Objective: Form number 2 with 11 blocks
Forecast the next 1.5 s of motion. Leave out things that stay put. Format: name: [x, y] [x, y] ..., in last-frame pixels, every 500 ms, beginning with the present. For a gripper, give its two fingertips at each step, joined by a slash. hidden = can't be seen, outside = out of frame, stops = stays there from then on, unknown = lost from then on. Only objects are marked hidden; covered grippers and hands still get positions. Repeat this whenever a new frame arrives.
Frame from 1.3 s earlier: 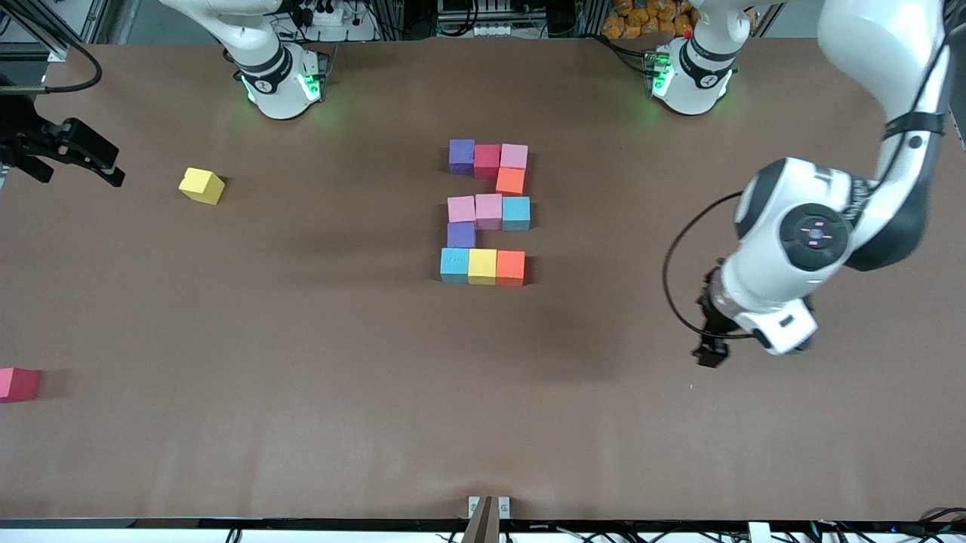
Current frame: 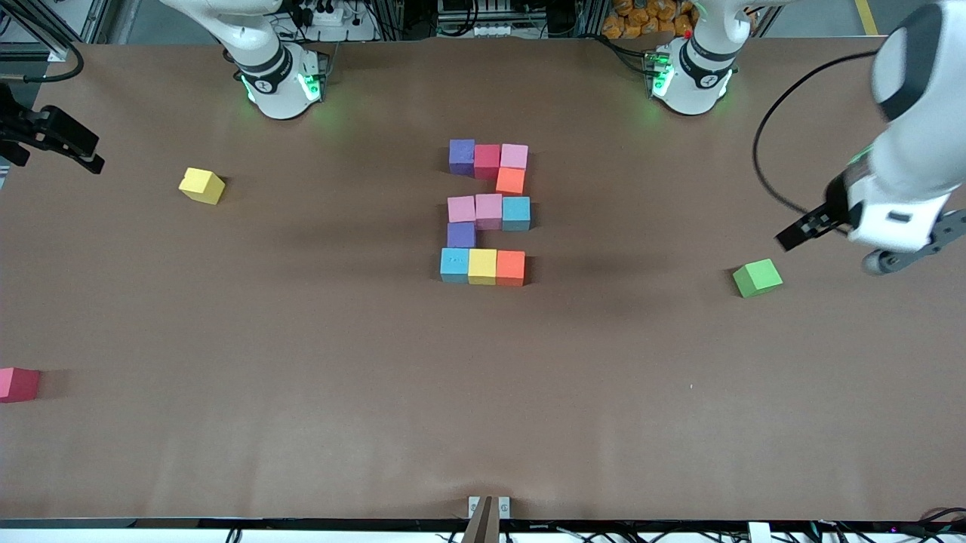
robot's left gripper: [783, 247]/[830, 218] [819, 219]/[878, 204] [815, 207]/[877, 198] [814, 206]/[876, 198]

